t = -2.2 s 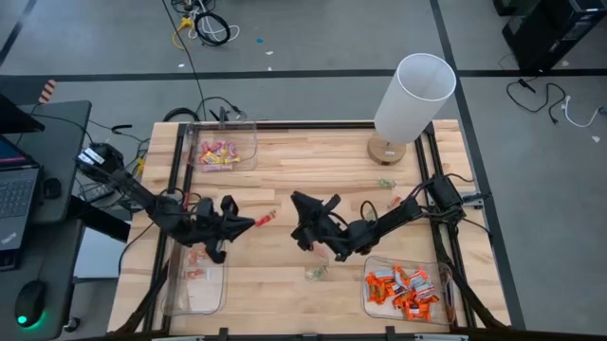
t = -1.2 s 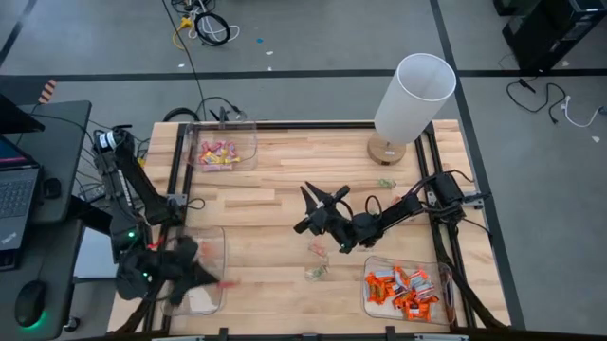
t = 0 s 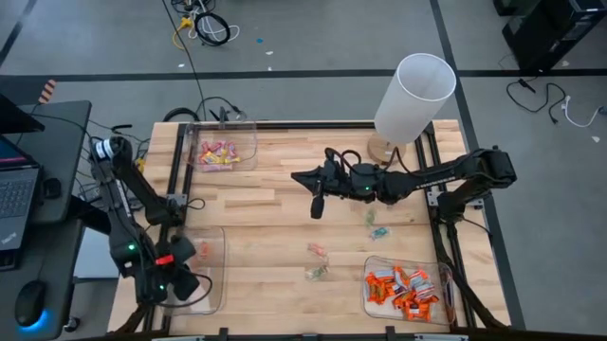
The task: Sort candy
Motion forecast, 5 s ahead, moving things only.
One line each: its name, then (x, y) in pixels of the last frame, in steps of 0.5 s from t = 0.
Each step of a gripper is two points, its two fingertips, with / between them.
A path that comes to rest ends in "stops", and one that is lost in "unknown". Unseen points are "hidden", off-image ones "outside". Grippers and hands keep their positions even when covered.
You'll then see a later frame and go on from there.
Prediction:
robot's left gripper: (190, 276)/(190, 276) (197, 279)/(198, 280) (196, 268)/(202, 275) (220, 259)/(224, 269) (229, 248)/(233, 259) (231, 242)/(235, 253) (235, 242)/(239, 253) (237, 246)/(242, 258) stops
robot's right gripper: (291, 176)/(291, 176) (291, 177)/(291, 177) (291, 186)/(291, 183) (316, 231)/(316, 226) (317, 244)/(319, 235) (319, 252)/(320, 244) (303, 233)/(305, 226) (311, 239)/(312, 231) (322, 246)/(322, 237) (318, 248)/(320, 240) (316, 244)/(317, 242)

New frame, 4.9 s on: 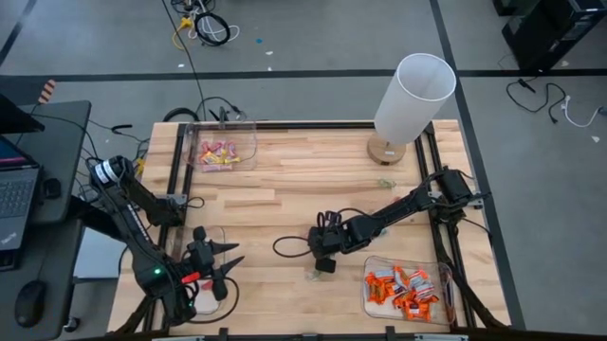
pink wrapped candy: hidden (294, 235) (274, 250) (270, 248) (269, 246) (270, 246) (270, 244) (257, 246) (230, 254) hidden hidden
robot's left gripper: (240, 245)/(244, 256) (244, 240)/(249, 251) (250, 252)/(255, 265) (259, 247)/(265, 262) (268, 242)/(275, 256) (270, 245)/(273, 252) (270, 243)/(270, 243) (262, 253)/(263, 253) (219, 255)/(219, 255) (199, 253)/(199, 254) (200, 253)/(207, 258)
robot's right gripper: (317, 245)/(318, 241) (303, 237)/(303, 237) (283, 245)/(283, 245) (279, 241)/(279, 241) (278, 239)/(278, 239) (278, 239)/(278, 239) (283, 231)/(284, 227) (288, 221)/(290, 214) (285, 217)/(287, 209) stops

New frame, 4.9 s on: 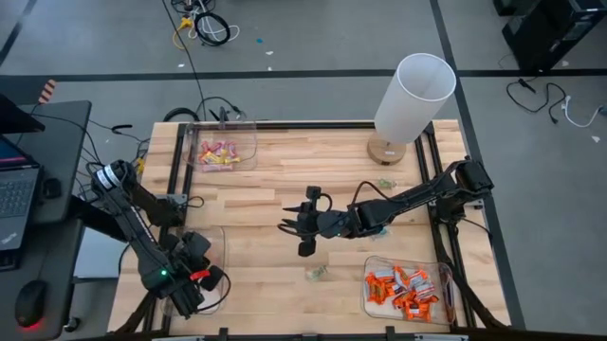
green wrapped candy: (317, 273) (317, 273) (317, 273) hidden hidden hidden hidden hidden (282, 259) stops
robot's left gripper: (200, 255)/(205, 259) (214, 252)/(221, 259) (232, 241)/(238, 250) (235, 244)/(240, 253) (240, 250)/(245, 259) (245, 256)/(250, 265) (247, 254)/(251, 264) (261, 263)/(266, 273) (265, 263)/(270, 273) (268, 261)/(274, 272) (272, 259)/(280, 274)
robot's right gripper: (283, 219)/(284, 210) (299, 249)/(297, 241) (314, 270)/(312, 261) (311, 277)/(309, 265) (313, 279)/(311, 268) (312, 279)/(310, 269) (309, 273)/(309, 272) (278, 265)/(278, 265) stops

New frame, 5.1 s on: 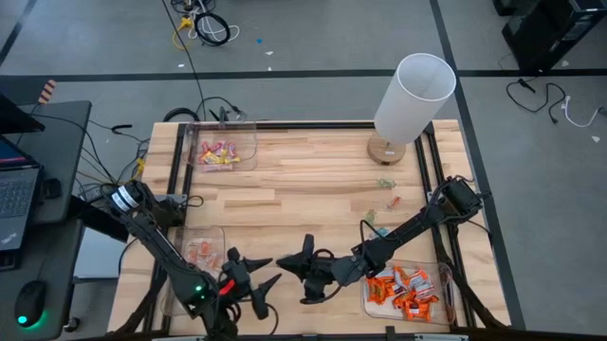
green wrapped candy: (283, 259) (282, 260) (283, 261) (262, 262) (231, 271) hidden hidden hidden hidden hidden hidden
robot's left gripper: (273, 259)/(281, 274) (276, 262)/(281, 270) (277, 265)/(277, 266) (256, 269)/(256, 269) (229, 275)/(229, 275) (201, 271)/(201, 271) (192, 293)/(192, 293) (189, 299)/(191, 301) (196, 293)/(204, 299) (232, 273)/(236, 282) (242, 255)/(246, 266)
robot's right gripper: (277, 264)/(277, 264) (277, 270)/(277, 270) (279, 262)/(279, 256) (290, 251)/(292, 244) (294, 240)/(296, 233) (290, 239)/(291, 230) (294, 238)/(294, 229) (293, 238)/(294, 229) (298, 235)/(299, 226) (346, 204)/(350, 197) (364, 207)/(370, 202)

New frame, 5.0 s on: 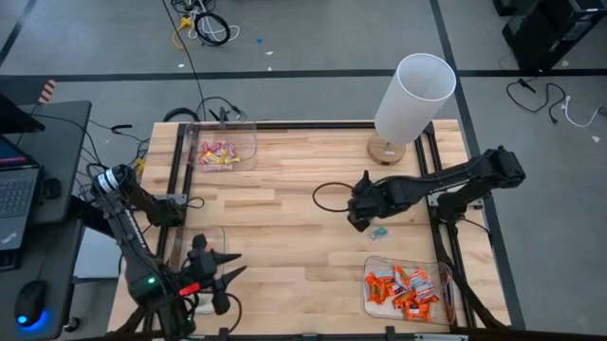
green wrapped candy: hidden hidden hidden hidden hidden (310, 242) (312, 266) (306, 282) (304, 284) (303, 282) (294, 278)
robot's left gripper: (242, 255)/(246, 266) (243, 251)/(247, 262) (243, 234)/(248, 244) (245, 225)/(251, 235) (248, 233)/(253, 243) (260, 250)/(264, 260) (286, 258)/(288, 270) (299, 268)/(298, 281) (299, 274)/(297, 287) (299, 278)/(298, 280) (290, 287)/(290, 287)
robot's right gripper: (364, 207)/(370, 202) (366, 220)/(374, 214) (363, 221)/(372, 216) (364, 220)/(370, 217) (348, 216)/(350, 214) (309, 233)/(309, 233) (312, 265)/(312, 265) (307, 284)/(307, 284) (302, 282)/(302, 282) stops

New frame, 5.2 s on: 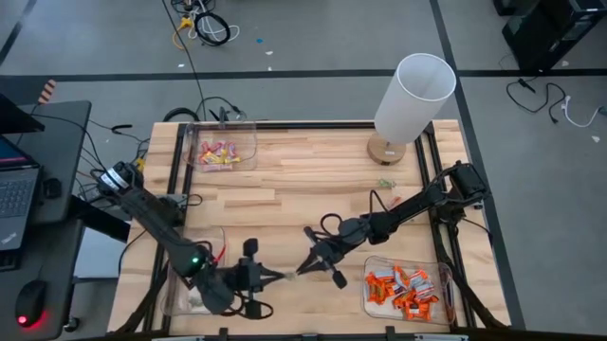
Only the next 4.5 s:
robot's left gripper: (285, 276)/(285, 276) (271, 265)/(271, 265) (226, 274)/(226, 274) (195, 267)/(195, 267) (191, 264)/(195, 267) (195, 259)/(203, 267) (209, 254)/(216, 262) stops
robot's right gripper: (298, 274)/(297, 273) (293, 259)/(291, 253) (294, 258)/(292, 251) (293, 258)/(292, 250) (296, 250)/(296, 242) (345, 218)/(348, 213) (374, 225)/(379, 220) (375, 232)/(382, 225) (383, 230)/(390, 223) (382, 233)/(388, 227)

